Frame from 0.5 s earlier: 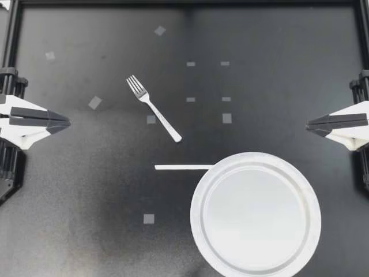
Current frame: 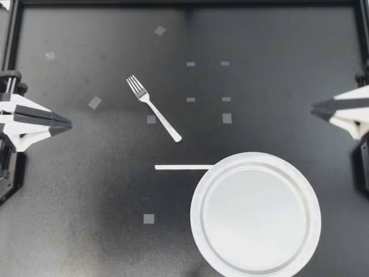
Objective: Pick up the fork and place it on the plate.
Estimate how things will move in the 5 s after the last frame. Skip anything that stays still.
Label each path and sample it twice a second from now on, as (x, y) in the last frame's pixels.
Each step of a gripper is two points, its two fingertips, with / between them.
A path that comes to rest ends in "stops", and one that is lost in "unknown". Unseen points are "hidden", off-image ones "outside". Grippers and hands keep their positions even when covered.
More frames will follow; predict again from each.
silver fork: (154, 109) (154, 109) (154, 109) (154, 109) (154, 109) (154, 108) (154, 107) (154, 107) (140, 107) (122, 106) (104, 106)
robot's left gripper: (64, 124)/(64, 125) (73, 132)/(73, 134) (74, 116)/(70, 149) (75, 119)/(71, 153) (75, 125)/(70, 159) (75, 127)/(71, 161) (75, 129)/(71, 162) (72, 129)/(68, 162) (77, 117)/(74, 151) (98, 99)/(100, 138) (111, 97)/(113, 137)
robot's right gripper: (321, 106)/(321, 106) (208, 89)/(210, 83) (157, 112)/(169, 93) (146, 114)/(158, 97) (147, 113)/(159, 97) (147, 115)/(160, 98) (148, 111)/(158, 98) (154, 104)/(156, 102) (129, 56)/(129, 56) (102, 93)/(102, 93) (116, 106)/(116, 106)

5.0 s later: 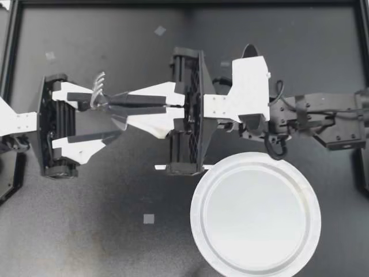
silver fork: (104, 106) (105, 111) (107, 117) (121, 130) (144, 148) (158, 190) (170, 194) (168, 196) (171, 197) (174, 202) (174, 203)
robot's left gripper: (111, 97)/(113, 137) (119, 114)/(116, 152) (115, 129)/(114, 136) (114, 129)/(114, 136) (106, 157)/(106, 162) (120, 179)/(119, 184) (133, 184)/(132, 189) (130, 185)/(130, 190) (134, 183)/(133, 193) (134, 176)/(130, 200) (152, 160)/(148, 191)
robot's right gripper: (116, 106)/(116, 106) (114, 112)/(114, 112) (118, 118)/(118, 118) (124, 147)/(127, 92) (194, 124)/(201, 76) (196, 118)/(204, 72) (200, 122)/(208, 78) stops

